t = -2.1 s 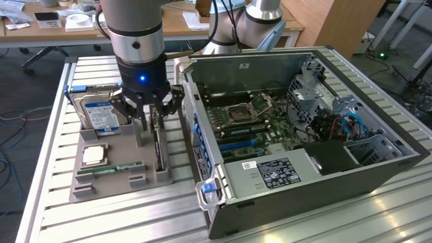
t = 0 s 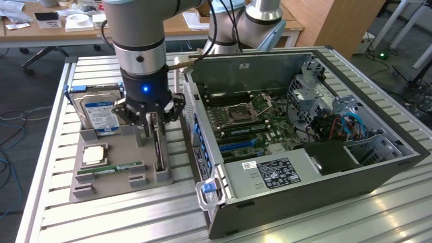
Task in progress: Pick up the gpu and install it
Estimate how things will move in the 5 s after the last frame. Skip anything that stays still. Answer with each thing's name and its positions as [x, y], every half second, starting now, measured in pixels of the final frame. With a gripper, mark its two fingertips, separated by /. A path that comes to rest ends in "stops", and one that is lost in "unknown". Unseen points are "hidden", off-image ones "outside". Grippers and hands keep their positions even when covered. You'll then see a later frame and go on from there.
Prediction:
gripper: [163, 130]/[148, 132] [163, 133]/[149, 134] [163, 135]/[149, 136] [163, 137]/[149, 138] stops

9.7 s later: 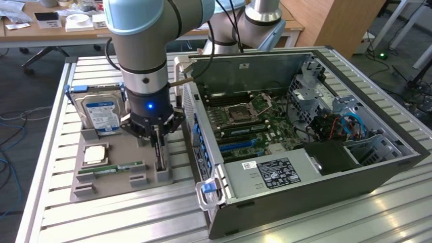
graphics card: [159, 146] [159, 145] [159, 144] [159, 143] [158, 139] [157, 135] [156, 130] [156, 125] [155, 121] [154, 118] [154, 115]
gripper: [161, 141]/[154, 142] [161, 141]/[154, 142] [161, 140]/[154, 141] [161, 138]/[153, 139] [160, 134]/[153, 135] [160, 130]/[152, 131] [159, 125]/[151, 126] [159, 120]/[151, 122] [158, 117]/[150, 118] [158, 114]/[150, 115] [158, 112]/[149, 113]

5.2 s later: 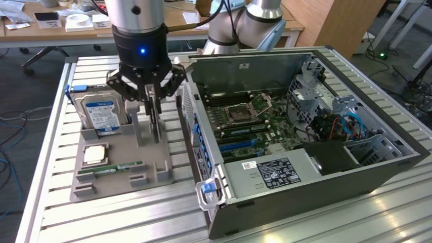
graphics card: [154, 114] [154, 109] [153, 105] [153, 103] [153, 101] [152, 100] [152, 99] [152, 98] [152, 96] stops
gripper: [157, 110]/[149, 111] [157, 106]/[148, 107] [156, 102]/[148, 103] [156, 100]/[148, 101] [156, 99]/[147, 100] [156, 98]/[147, 99] [156, 97]/[147, 98] [156, 95]/[147, 96] stops

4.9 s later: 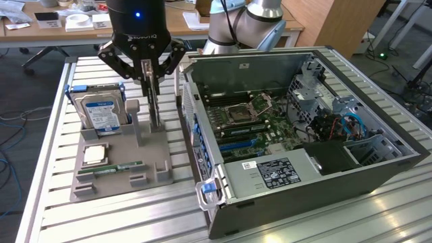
graphics card: [151, 94] [151, 92] [151, 88] [150, 83] [150, 79] [150, 78] [149, 76] [149, 75] [150, 75] [152, 75] [155, 74]
gripper: [155, 92]/[146, 93] [155, 91]/[146, 92] [155, 87]/[146, 88] [154, 83]/[145, 83] [154, 79]/[144, 79] [154, 78]/[144, 79] [154, 77]/[144, 77] [153, 76]/[144, 77] [154, 76]/[144, 76] [156, 76]/[146, 76] [159, 75]/[149, 76]

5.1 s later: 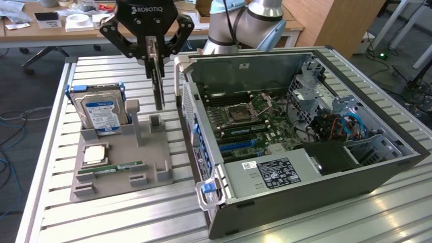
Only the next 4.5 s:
graphics card: [156, 74] [161, 74] [167, 73] [172, 73] [179, 73] [186, 72] [193, 71] [202, 71] [210, 72] [217, 72]
gripper: [160, 75]/[150, 76] [164, 75]/[155, 76] [169, 74]/[160, 75] [175, 74]/[165, 75] [180, 74]/[171, 74] [187, 73]/[178, 74] [194, 72]/[185, 73] [202, 72]/[193, 72] [210, 71]/[202, 72] [217, 71]/[209, 71]

